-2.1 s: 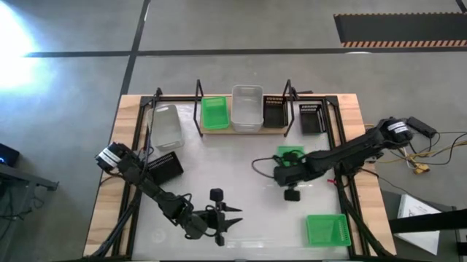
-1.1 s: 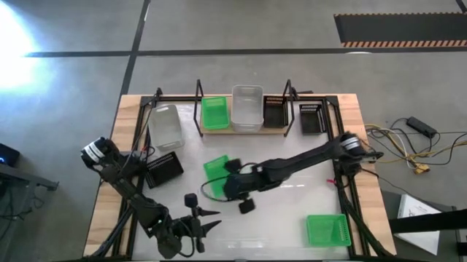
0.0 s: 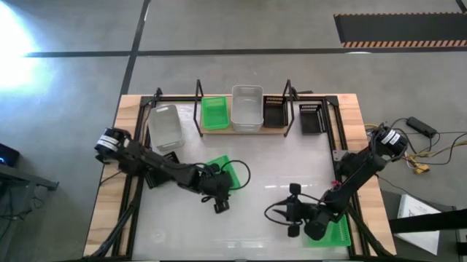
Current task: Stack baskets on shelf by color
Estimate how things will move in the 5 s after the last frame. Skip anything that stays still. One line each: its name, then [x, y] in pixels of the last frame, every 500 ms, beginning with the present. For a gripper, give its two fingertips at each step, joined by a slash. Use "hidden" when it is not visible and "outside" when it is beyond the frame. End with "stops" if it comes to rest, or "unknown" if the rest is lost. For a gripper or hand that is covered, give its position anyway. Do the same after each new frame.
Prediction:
green basket: [223, 175] [223, 175] [219, 155] [216, 111] [214, 107] [213, 110] [213, 113] [212, 110] stops
robot's left gripper: [228, 186]/[230, 194] [230, 190]/[231, 192] [223, 173]/[223, 173] [222, 124]/[222, 124] [218, 121]/[218, 121] [217, 120]/[218, 122] [221, 122]/[223, 127] [215, 125]/[217, 129] [218, 126]/[220, 131] [204, 158]/[205, 164] [169, 144]/[172, 148]

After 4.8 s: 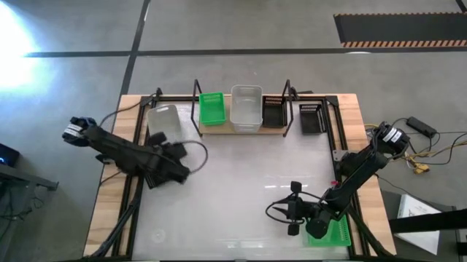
translucent white basket: [166, 127] [166, 127] [167, 115] [169, 103] [170, 90] [196, 92] [221, 95] [247, 97] [247, 100] stops
robot's left gripper: [173, 148]/[176, 153] [171, 138]/[177, 144] [171, 144]/[174, 148] [177, 140]/[178, 140] [187, 116]/[187, 116] [247, 120]/[247, 120] [249, 121]/[249, 121] [248, 120]/[248, 120] [246, 118]/[247, 122] [245, 116]/[246, 120] [244, 116]/[244, 116]

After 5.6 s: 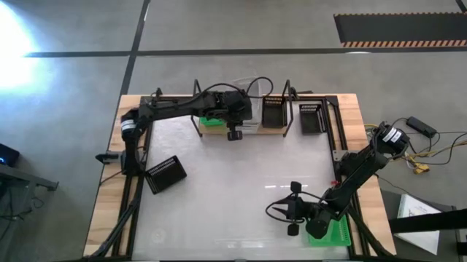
robot's left gripper: [242, 118]/[242, 118] [243, 117]/[243, 117] [240, 116]/[240, 116] [237, 119]/[237, 119] [236, 117]/[236, 117] [235, 117]/[235, 117] [235, 118]/[235, 119] [233, 116]/[233, 123] [223, 116]/[224, 122] [228, 114]/[229, 120] [220, 163]/[221, 170]
robot's right gripper: [272, 207]/[273, 204] [272, 207]/[273, 204] [273, 207]/[273, 204] [273, 207]/[273, 204] [273, 207]/[273, 204] [273, 207]/[273, 204] [273, 207]/[273, 204] [273, 206]/[273, 204] [273, 206]/[273, 204] [274, 207]/[274, 204] [302, 165]/[303, 165]

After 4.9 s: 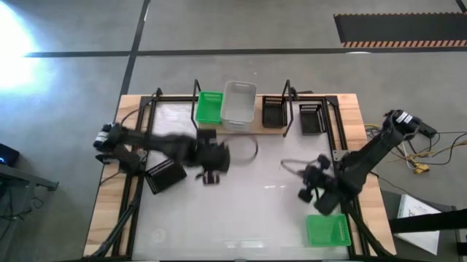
black basket: [312, 119] [312, 119] [312, 119] [312, 119] [312, 119] [306, 137] [286, 162] [263, 170] [263, 171] [264, 173] [268, 150]
robot's left gripper: [219, 150]/[220, 157] [231, 202]/[231, 209] [234, 205]/[234, 213] [234, 206]/[234, 213] [235, 206]/[235, 214] [235, 206]/[235, 214] [235, 206]/[235, 214] [236, 207]/[235, 214] [234, 211]/[233, 218] stops
robot's right gripper: [297, 174]/[298, 173] [304, 146]/[306, 142] [303, 141]/[306, 135] [308, 137]/[308, 130] [308, 135]/[308, 132] [306, 144]/[306, 144] [285, 178]/[285, 178] [259, 191]/[258, 188] [269, 192]/[268, 185] [264, 193]/[263, 191] [265, 167]/[265, 167]

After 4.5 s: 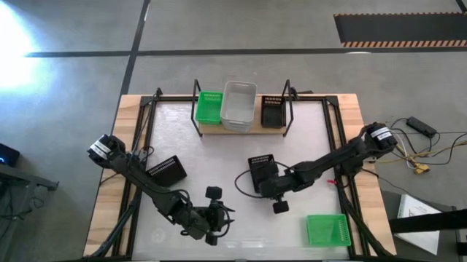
black basket: [264, 173] [268, 150] [272, 127] [275, 109] [275, 113] stops
robot's left gripper: [235, 212]/[234, 219] [235, 212]/[235, 219] [235, 212]/[235, 219] [235, 212]/[235, 219] [236, 212]/[235, 220] [236, 212]/[235, 220] [236, 212]/[235, 220] [236, 212]/[235, 220] [236, 212]/[235, 220] [233, 194]/[235, 201] [221, 151]/[225, 157]
robot's right gripper: [264, 193]/[263, 191] [265, 167]/[265, 167] [267, 121]/[267, 121] [269, 120]/[269, 120] [269, 125]/[270, 122] [265, 128]/[264, 121] [262, 127]/[261, 119] [268, 131]/[268, 127] [267, 140]/[267, 139] [274, 133]/[274, 133] [270, 138]/[270, 138]

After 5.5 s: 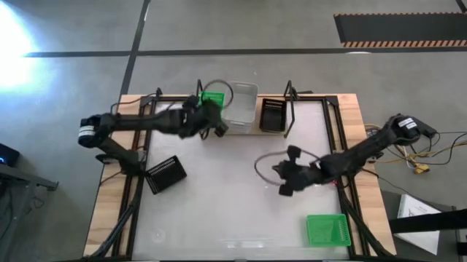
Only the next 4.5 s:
robot's left gripper: [215, 108]/[218, 111] [218, 106]/[218, 106] [230, 110]/[230, 110] [223, 104]/[223, 104] [218, 118]/[218, 119] [219, 116]/[220, 124] [227, 119]/[227, 120] [229, 118]/[230, 121] [231, 115]/[231, 121] [232, 125]/[233, 132]
robot's right gripper: [272, 167]/[272, 167] [272, 177]/[272, 177] [272, 177]/[272, 177] [272, 177]/[272, 177] [272, 177]/[272, 177] [272, 176]/[272, 176] [272, 177]/[272, 177] [272, 177]/[272, 177] [297, 141]/[297, 141] [303, 116]/[303, 116]

